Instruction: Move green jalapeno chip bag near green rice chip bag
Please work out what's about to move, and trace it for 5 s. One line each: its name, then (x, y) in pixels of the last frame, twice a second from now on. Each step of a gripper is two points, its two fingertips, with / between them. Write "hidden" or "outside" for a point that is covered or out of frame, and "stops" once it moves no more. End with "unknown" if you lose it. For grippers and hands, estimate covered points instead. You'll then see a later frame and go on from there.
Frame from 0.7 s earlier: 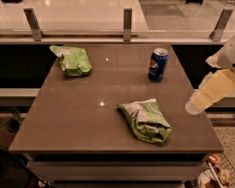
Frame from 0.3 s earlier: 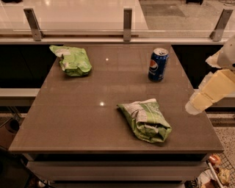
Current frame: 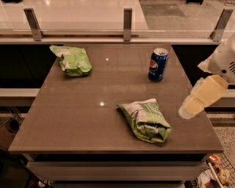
green jalapeno chip bag: (146, 120) (146, 120) (146, 120) (146, 120) (146, 120) (146, 120) (146, 120) (147, 119) (149, 105) (149, 84) (145, 60)
robot gripper: (182, 115)/(185, 101) (168, 125)/(171, 110) (156, 131)/(161, 111) (146, 136)/(152, 110) (143, 133)/(149, 111) (144, 126)/(148, 113) (146, 121)/(148, 116) (147, 119)/(149, 114) (149, 104)/(151, 99) (149, 84)/(151, 79) (144, 59)/(145, 55)

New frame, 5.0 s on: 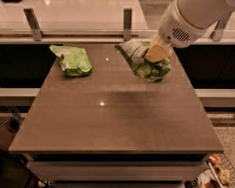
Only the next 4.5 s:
green jalapeno chip bag: (145, 60) (133, 42) (128, 34) (123, 32) (114, 38) (108, 44) (104, 45) (100, 47) stops
robot gripper: (144, 59)/(145, 55) (132, 42)/(134, 38) (127, 33)/(128, 30) (122, 32)/(123, 28) (113, 37)/(115, 34) (107, 43)/(108, 39) (102, 45)/(104, 42) (98, 46)/(100, 43) stops

